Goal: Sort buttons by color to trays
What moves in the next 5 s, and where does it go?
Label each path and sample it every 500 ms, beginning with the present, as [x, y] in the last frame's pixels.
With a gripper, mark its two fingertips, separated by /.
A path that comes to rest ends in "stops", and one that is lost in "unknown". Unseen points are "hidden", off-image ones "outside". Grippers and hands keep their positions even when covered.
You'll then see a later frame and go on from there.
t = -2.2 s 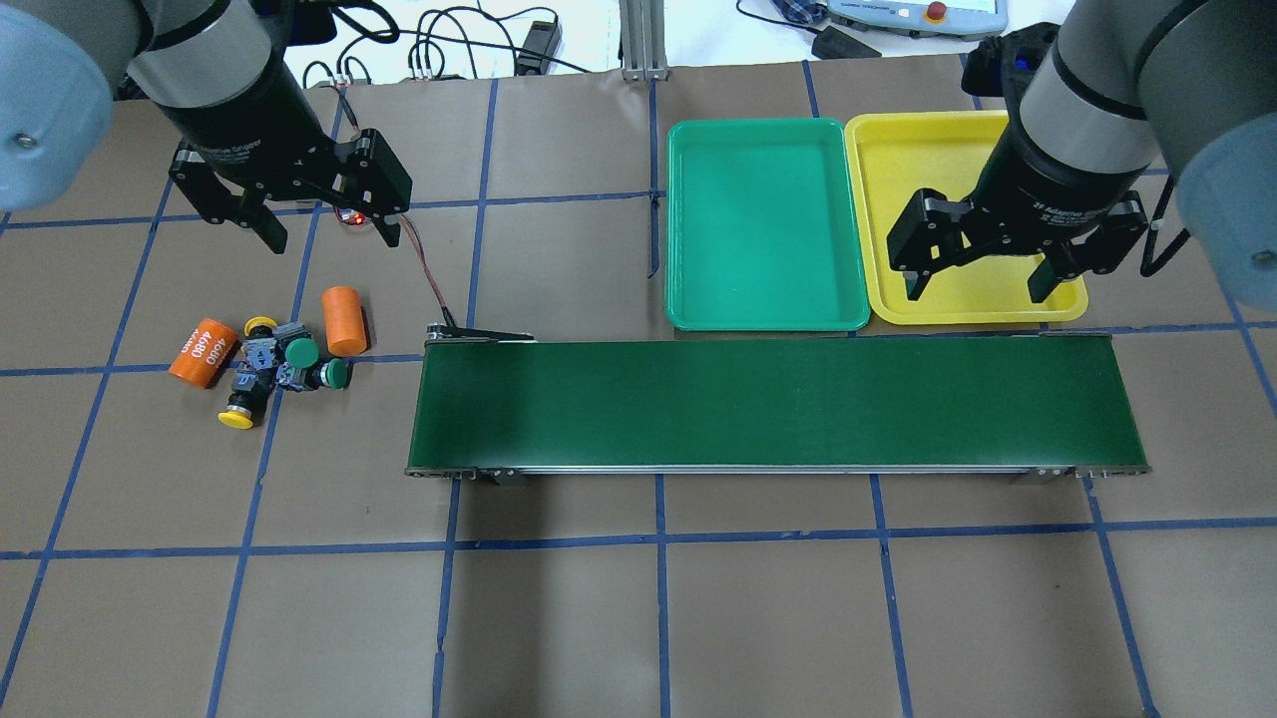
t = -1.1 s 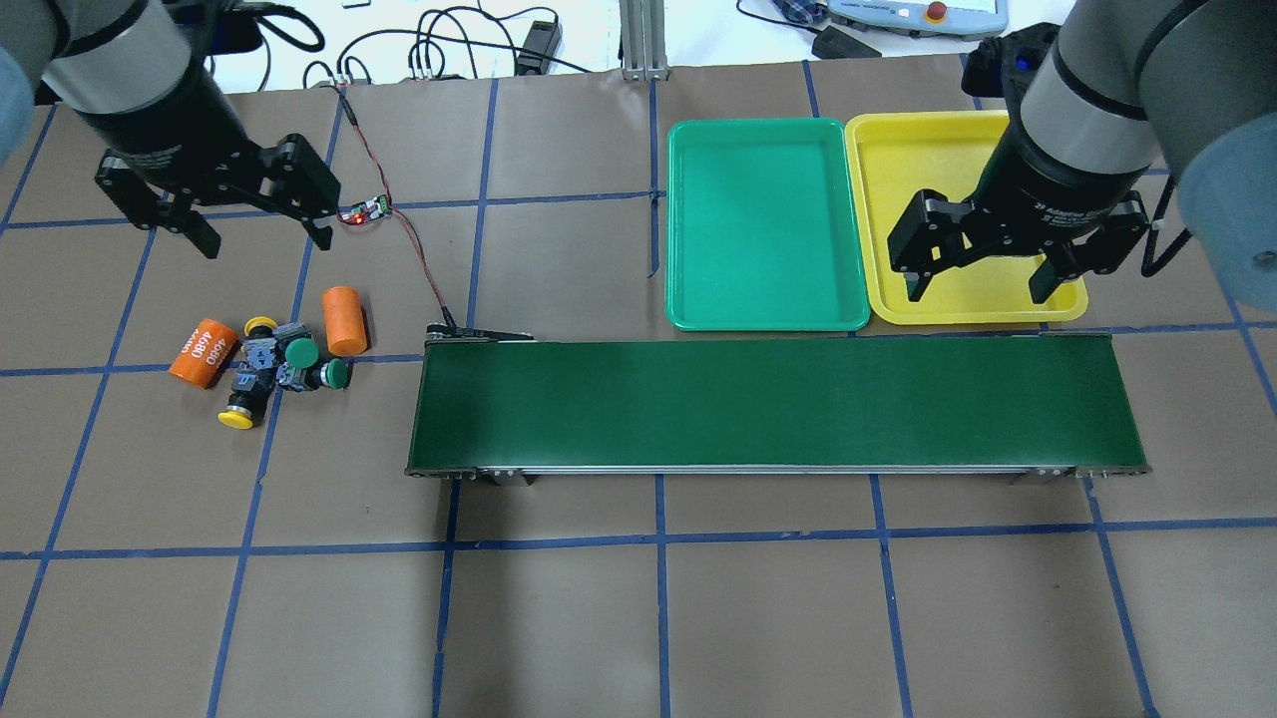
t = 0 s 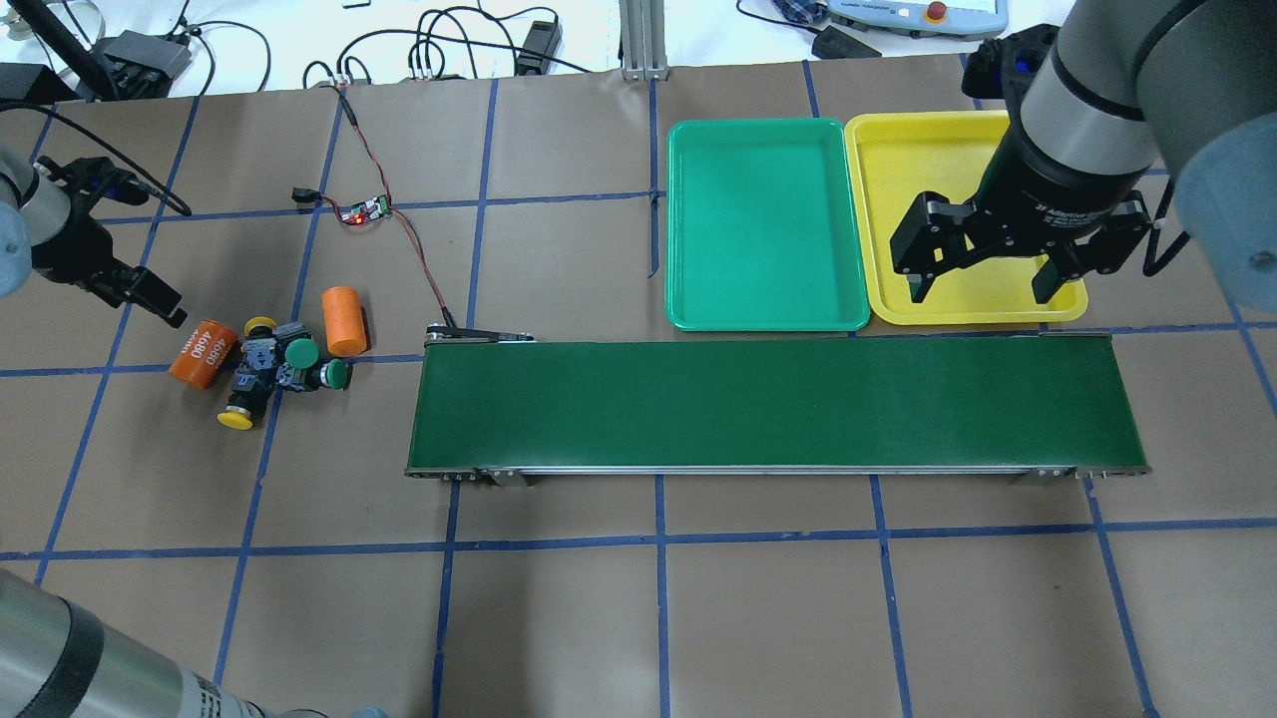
orange cylinder with white print: [204, 351] [204, 351] [204, 351] [204, 323] [217, 288] [352, 301] [447, 362] [485, 390] [504, 392] [523, 394] [540, 395]
robot's left gripper: [125, 303]/[182, 320] [142, 335]/[192, 353] [158, 346]/[205, 362] [181, 360]/[214, 371] [196, 295]/[220, 310] [336, 302]/[349, 329] [443, 359]/[445, 394] [462, 377]/[464, 420] [444, 329]/[447, 399] [305, 321]/[322, 379] [276, 303]/[316, 343]
robot's right gripper: [919, 292]/[1031, 293] [920, 292]/[1033, 293] [920, 289]/[1033, 291] [921, 288]/[1036, 291] [922, 292]/[1037, 295] [926, 304]/[1041, 306] [924, 311]/[1039, 313] stops

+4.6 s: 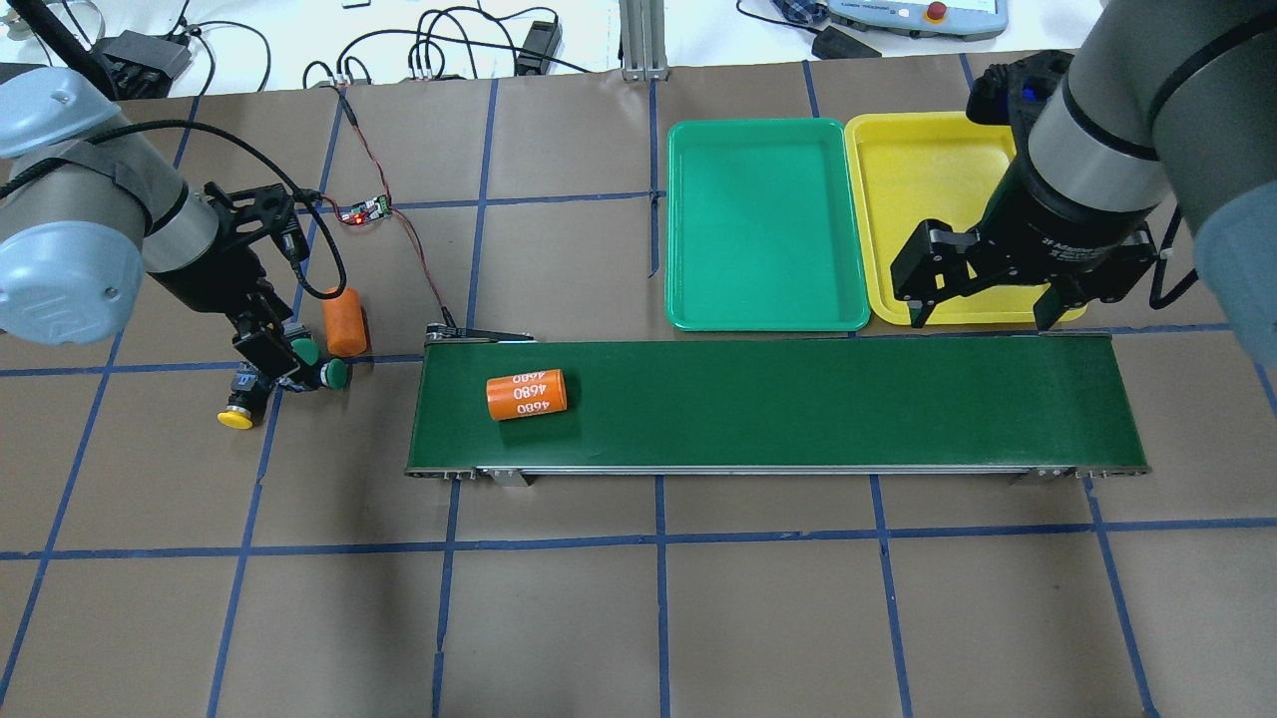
orange cylinder with white print: [527, 395] [543, 395] [560, 395] [576, 395] [594, 395] [611, 395] [628, 395] [644, 395] [660, 394] [676, 393] [693, 393]
plain orange cylinder: [345, 321] [346, 322] [347, 323] [350, 322] [363, 318] [371, 315] [363, 314] [355, 313] [386, 340] [430, 377] [468, 403]
robot's left gripper: [290, 321]/[309, 375] [279, 304]/[324, 337] [321, 312]/[383, 311] [335, 323]/[398, 314] [323, 313]/[386, 303] [327, 312]/[388, 302] [349, 320]/[392, 314] [350, 309]/[384, 309] [387, 358]/[409, 380] [468, 390]/[474, 426] [478, 382]/[479, 432]
robot's right gripper: [919, 316]/[1032, 318] [918, 319]/[1032, 321] [915, 339]/[1027, 341] [915, 342]/[1026, 345] [914, 335]/[1026, 338] [914, 334]/[1026, 337] [908, 329]/[1017, 332] [910, 307]/[1018, 310] [908, 280]/[1016, 283] stops

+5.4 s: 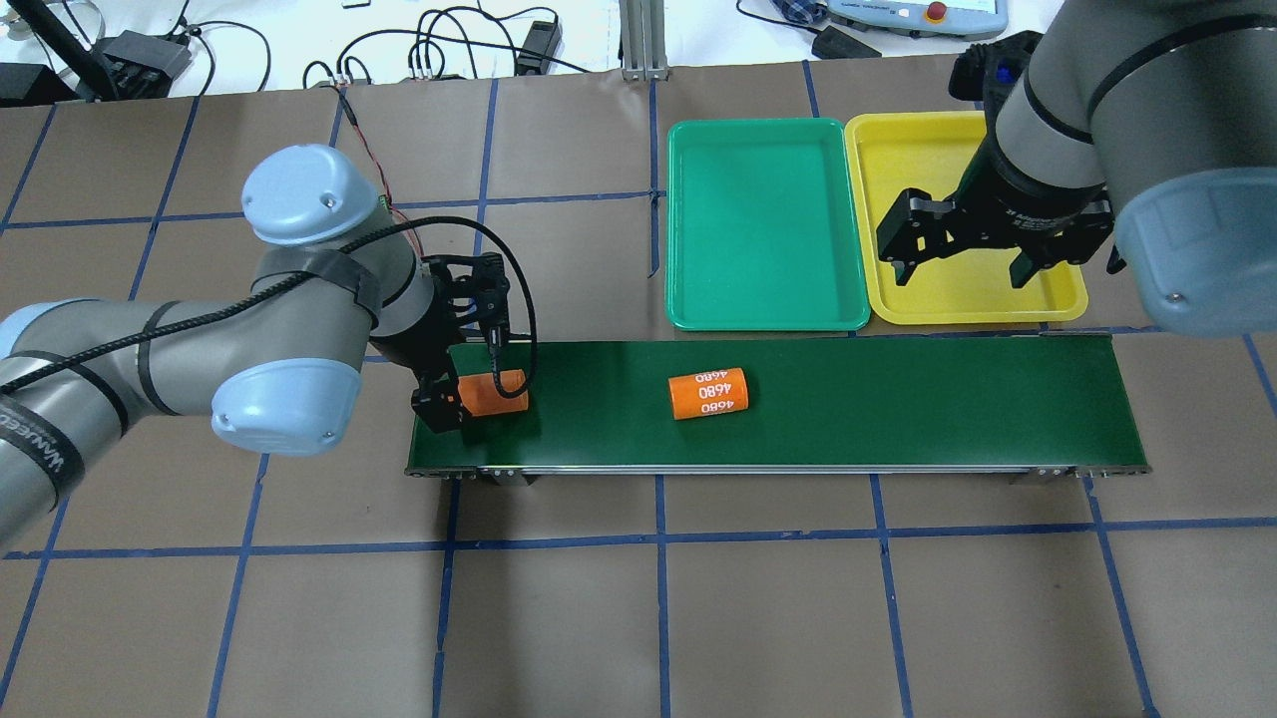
orange cylinder with white print: [708, 393] [726, 393] [743, 393] [760, 393] [779, 393] [797, 393] [815, 393] [833, 393] [850, 391] [868, 391] [885, 391]
plain orange cylinder: [489, 395] [505, 396] [522, 396] [539, 397] [556, 397] [574, 397] [591, 397] [609, 397] [627, 397] [644, 397] [660, 397]
green push button: hidden hidden hidden [295, 345] [295, 345] [295, 345] [297, 335] [290, 305] [330, 300] [379, 331] [430, 366]
robot's left gripper: [459, 345]/[465, 417] [366, 271]/[369, 338] [328, 253]/[310, 316] [298, 278]/[274, 341] [300, 307]/[277, 368] [307, 317]/[286, 376] [319, 333]/[307, 368] [304, 303]/[297, 327] [335, 299]/[339, 321] [411, 337]/[428, 351] [452, 370]/[478, 375]
robot's right gripper: [904, 275]/[1009, 278] [900, 270]/[1004, 273] [899, 274]/[1002, 277] [900, 277]/[1004, 280] [901, 285]/[1005, 287] [901, 291]/[1005, 293] [900, 296]/[1005, 298] [900, 296]/[1005, 298] [900, 299]/[1004, 301] stops

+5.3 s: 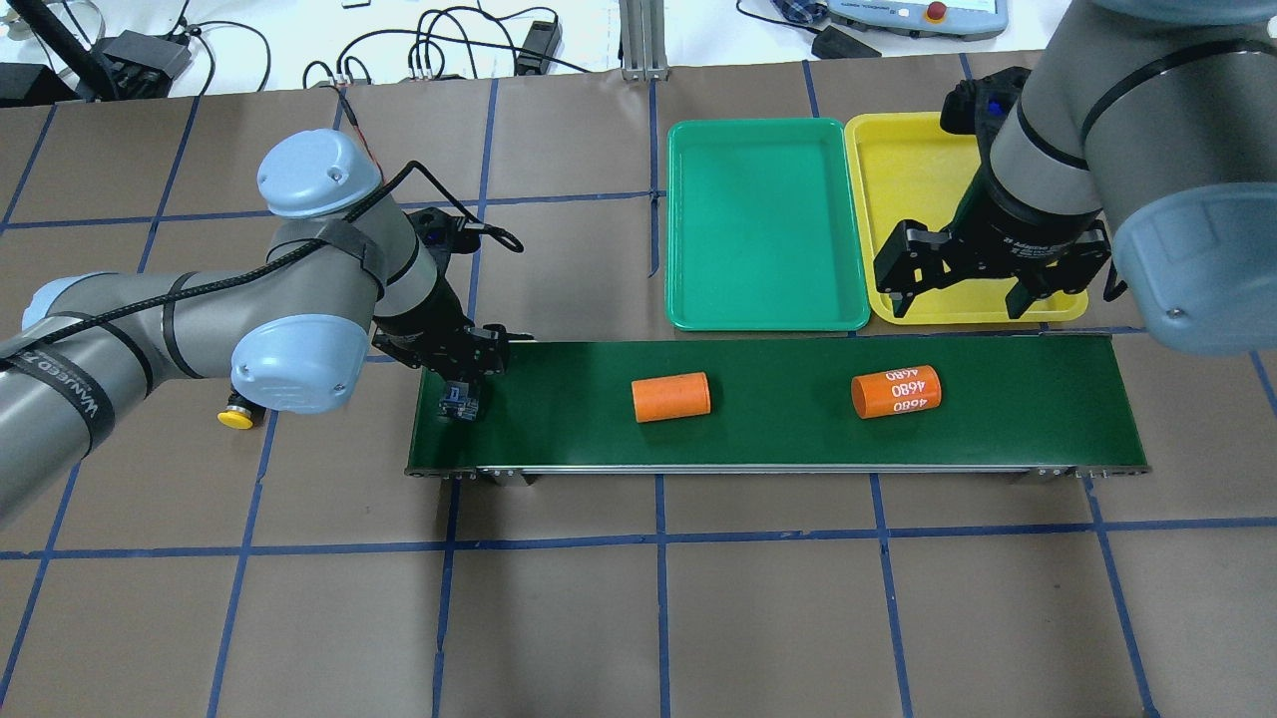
orange cylinder with white print: [896, 391] [913, 391] [931, 391] [949, 391] [965, 391] [983, 391] [1001, 390] [1018, 389] [1035, 389] [1053, 389] [1069, 389]
plain orange cylinder: [670, 397] [687, 397] [705, 397] [721, 397] [738, 397] [754, 397] [771, 397] [789, 397] [806, 395] [823, 395] [838, 395]
green push button: [461, 387] [479, 391] [496, 393] [514, 393] [528, 393] [546, 393] [563, 393] [579, 393] [594, 393] [610, 393] [626, 393]
green push button: hidden hidden [315, 373] [315, 373] [315, 373] [315, 373] [315, 373] [315, 373] [323, 369] [337, 352] [360, 348]
robot's left gripper: [459, 379]/[486, 380] [466, 390]/[499, 386] [433, 372]/[497, 361] [356, 336]/[427, 340] [310, 308]/[354, 346] [310, 318]/[317, 375] [307, 341]/[305, 402] [305, 353]/[301, 413] [322, 356]/[321, 384] [335, 341]/[343, 366] [343, 337]/[361, 357]

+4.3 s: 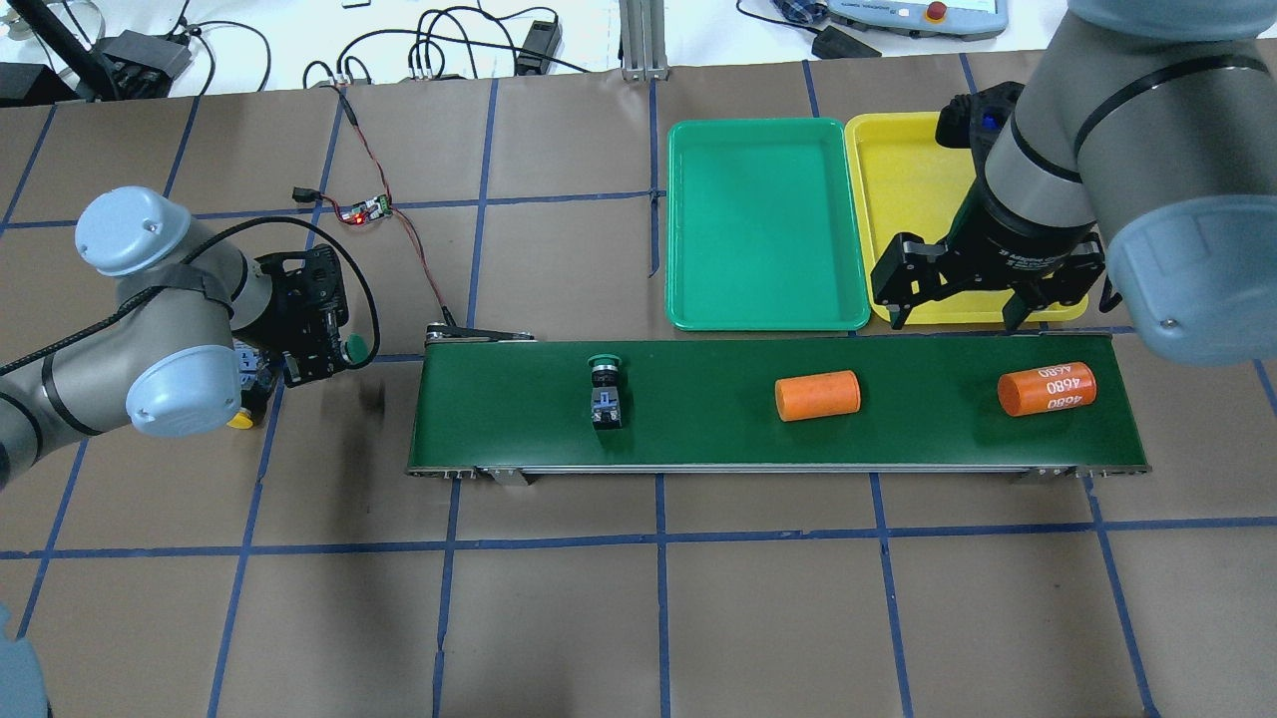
orange cylinder with white print: [1048, 389] [1064, 389] [1079, 389] [1096, 388] [1113, 387] [1139, 379] [1171, 363] [1186, 367] hidden hidden hidden
plain orange cylinder: [818, 395] [832, 395] [849, 395] [866, 395] [881, 395] [897, 395] [914, 395] [931, 395] [948, 394] [965, 393] [983, 393]
green push button: [605, 393] [621, 393] [636, 393] [652, 393] [667, 393] [683, 393] [698, 393] [716, 393] [732, 393] [750, 393] [767, 393]
green push button: [335, 355] [341, 346] [410, 358] [463, 370] [492, 382] [513, 387] [529, 387] [545, 387] [561, 387] [577, 387] [593, 387]
robot's left gripper: [334, 343]/[339, 370] [332, 338]/[347, 360] [389, 341]/[414, 355] [463, 370]/[494, 372] [470, 401]/[518, 389] [418, 374]/[494, 351] [307, 308]/[382, 285] [234, 330]/[307, 311] [212, 342]/[283, 332] [216, 358]/[284, 354] [241, 362]/[271, 361]
robot's right gripper: [899, 319]/[1003, 321] [899, 319]/[1002, 321] [899, 319]/[1002, 321] [900, 320]/[1003, 319] [898, 318]/[1000, 319] [884, 317]/[980, 318] [848, 308]/[941, 316] [785, 318]/[872, 324] [729, 345]/[811, 346] [726, 383]/[805, 384] [730, 400]/[805, 400]

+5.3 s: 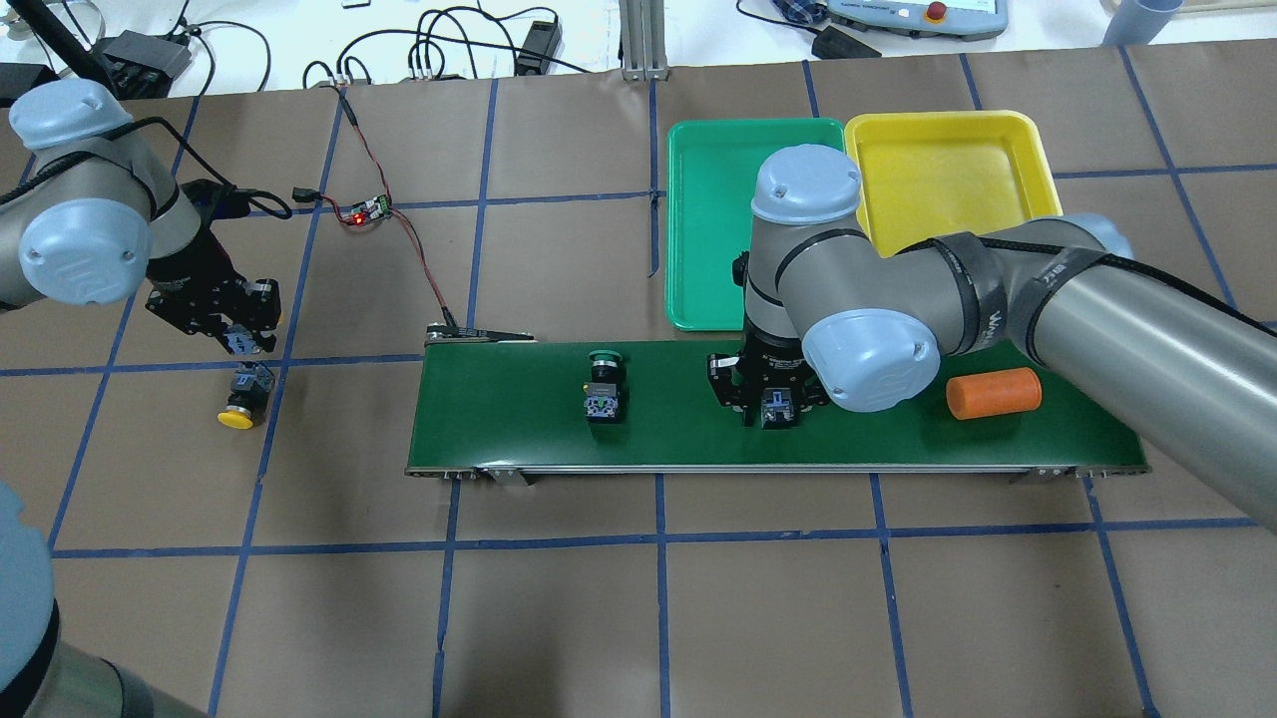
plain orange cylinder: [994, 393] [1010, 392] [1026, 391] [1046, 391] [1064, 391] [1080, 391] [1098, 391] [1118, 390] [1138, 389] hidden hidden
green push button: [778, 393] [792, 335] [806, 277] [815, 243] [827, 244] [836, 245] [836, 245] hidden hidden hidden hidden
green push button: [603, 387] [618, 387] [633, 387] [650, 387] [666, 387] [683, 387] [699, 387] [717, 387] [735, 387] [751, 387] [768, 387]
yellow push button: [247, 325] [328, 343] [408, 361] [463, 372] [487, 388] [503, 389] [519, 389] [536, 389] [553, 389] [570, 389] [586, 389]
yellow push button: [245, 397] hidden hidden hidden hidden [245, 397] [245, 397] [245, 397] [245, 397] [252, 394] [343, 351]
robot's left gripper: [242, 352]/[273, 350] [314, 357]/[346, 358] [399, 385]/[432, 386] [451, 394]/[484, 393] [432, 388]/[505, 386] [324, 353]/[399, 348] [248, 356]/[321, 354] [228, 366]/[296, 366] [229, 384]/[291, 385] [242, 384]/[266, 385] [333, 339]/[358, 339]
robot's right gripper: [745, 417]/[798, 417] [767, 396]/[796, 397] [789, 302]/[818, 303] [798, 262]/[824, 262] [816, 266]/[843, 265] [815, 240]/[883, 241] [828, 264]/[916, 265] [770, 333]/[857, 340] [744, 358]/[826, 364] [730, 369]/[808, 373] [741, 393]/[806, 395]

